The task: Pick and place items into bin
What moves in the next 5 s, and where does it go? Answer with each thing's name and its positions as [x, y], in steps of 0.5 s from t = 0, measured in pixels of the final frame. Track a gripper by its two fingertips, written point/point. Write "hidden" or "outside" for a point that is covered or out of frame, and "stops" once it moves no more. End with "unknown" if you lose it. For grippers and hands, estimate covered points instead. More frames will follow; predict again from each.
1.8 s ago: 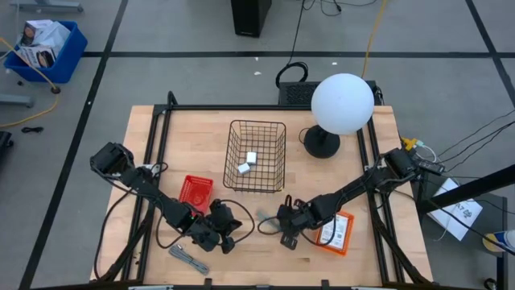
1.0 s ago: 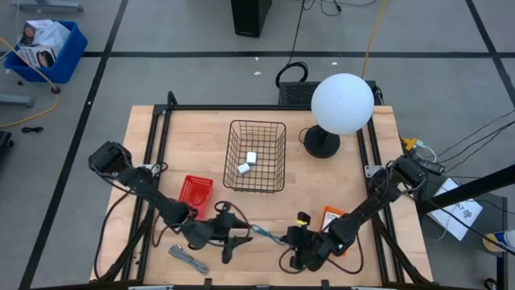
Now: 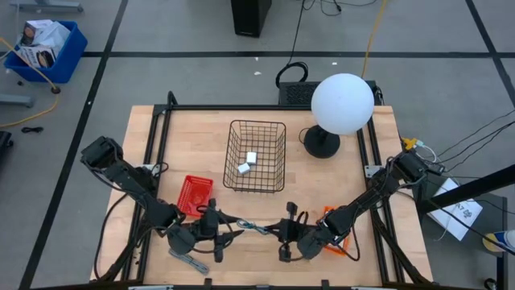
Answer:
teal coiled cable: [254, 228] [253, 228] [246, 225] [220, 212] [191, 193] [187, 194] [199, 195] stops
robot's left gripper: [242, 220]/[244, 230] [243, 219]/[245, 227] [243, 223]/[243, 224] [216, 208]/[216, 209] [188, 185]/[188, 186] [182, 182]/[183, 183] [191, 189]/[193, 192] [193, 191]/[194, 195] [200, 243]/[199, 248] [203, 263]/[203, 269] [204, 269]/[203, 274]
robot's right gripper: [265, 229]/[265, 229] [261, 231]/[261, 231] [261, 231]/[261, 229] [262, 236]/[263, 228] [262, 235]/[263, 228] [260, 232]/[261, 224] [260, 231]/[261, 225] [258, 238]/[259, 231] stops

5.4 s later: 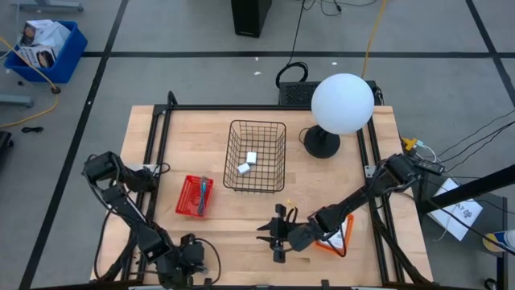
gray coiled cable: [188, 259] [187, 261] [187, 262] [187, 264] [188, 267] [189, 260] [193, 245] [197, 231] [198, 212] [197, 193] [198, 191]
robot's left gripper: [203, 268]/[202, 273] [199, 267]/[198, 272] [194, 274]/[192, 279] [200, 263]/[200, 271] [201, 265]/[198, 282] [202, 265]/[200, 273] [211, 258]/[211, 259] [217, 244]/[217, 245] [203, 200]/[204, 202] [201, 184]/[202, 186] [201, 183]/[205, 188]

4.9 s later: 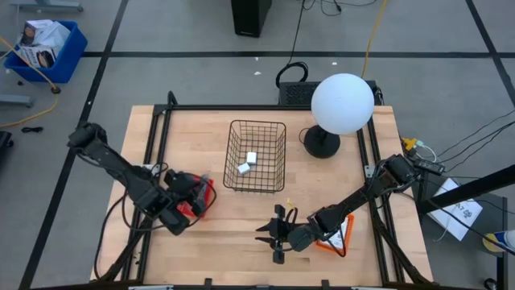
robot's left gripper: [202, 183]/[204, 185] [200, 185]/[207, 194] [201, 185]/[208, 199] [225, 224]/[218, 240] [204, 203]/[195, 218] [193, 195]/[184, 210] [188, 189]/[181, 204] stops
robot's right gripper: [255, 237]/[256, 231] [255, 237]/[256, 230] [275, 232]/[274, 225] [302, 221]/[300, 214] [311, 214]/[309, 207] [324, 197]/[322, 191] [328, 195]/[326, 188] [333, 200]/[330, 194] stops

